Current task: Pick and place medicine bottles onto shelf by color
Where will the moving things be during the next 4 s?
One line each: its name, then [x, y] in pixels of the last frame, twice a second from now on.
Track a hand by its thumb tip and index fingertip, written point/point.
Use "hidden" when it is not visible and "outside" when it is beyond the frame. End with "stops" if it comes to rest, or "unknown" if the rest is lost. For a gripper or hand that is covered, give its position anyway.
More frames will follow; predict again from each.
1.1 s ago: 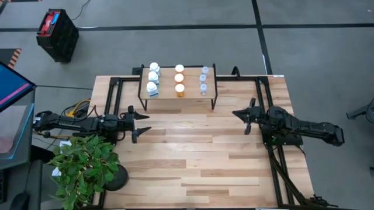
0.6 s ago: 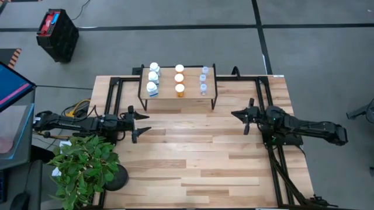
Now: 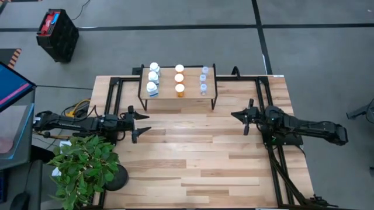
human hand: outside outside outside outside [1, 144]/[6, 140] outside [5, 209]/[14, 198] [7, 209]/[16, 199] [8, 209]/[18, 199]

